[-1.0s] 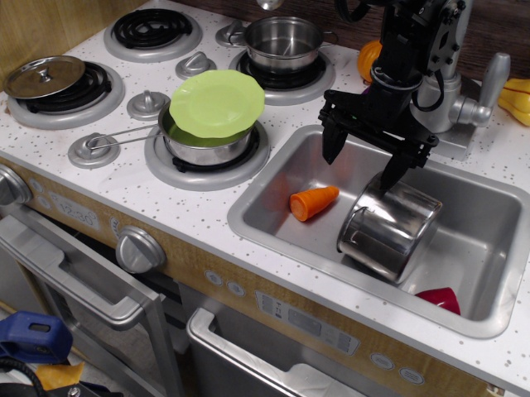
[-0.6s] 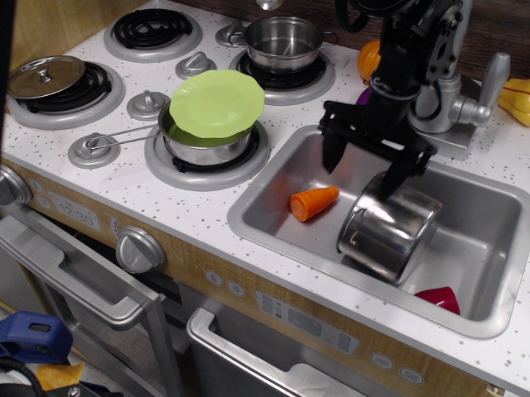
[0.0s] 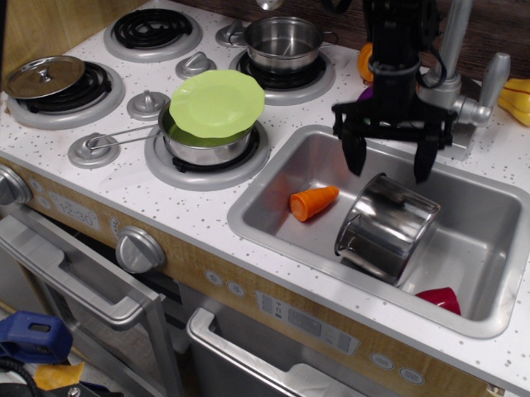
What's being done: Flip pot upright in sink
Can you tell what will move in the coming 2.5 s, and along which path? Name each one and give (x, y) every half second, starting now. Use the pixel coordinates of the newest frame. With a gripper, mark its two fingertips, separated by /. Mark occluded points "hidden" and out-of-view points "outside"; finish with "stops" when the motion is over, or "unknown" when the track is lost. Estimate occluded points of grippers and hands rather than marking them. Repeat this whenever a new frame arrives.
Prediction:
tall steel pot: (388, 229) (389, 230) (400, 232) (416, 234) (374, 201) (406, 226)
black robot gripper: (357, 175)/(420, 182) (349, 205)/(410, 203) (369, 203)/(431, 198) (435, 218)/(463, 219) (408, 189)/(428, 196) (414, 202)/(450, 203)

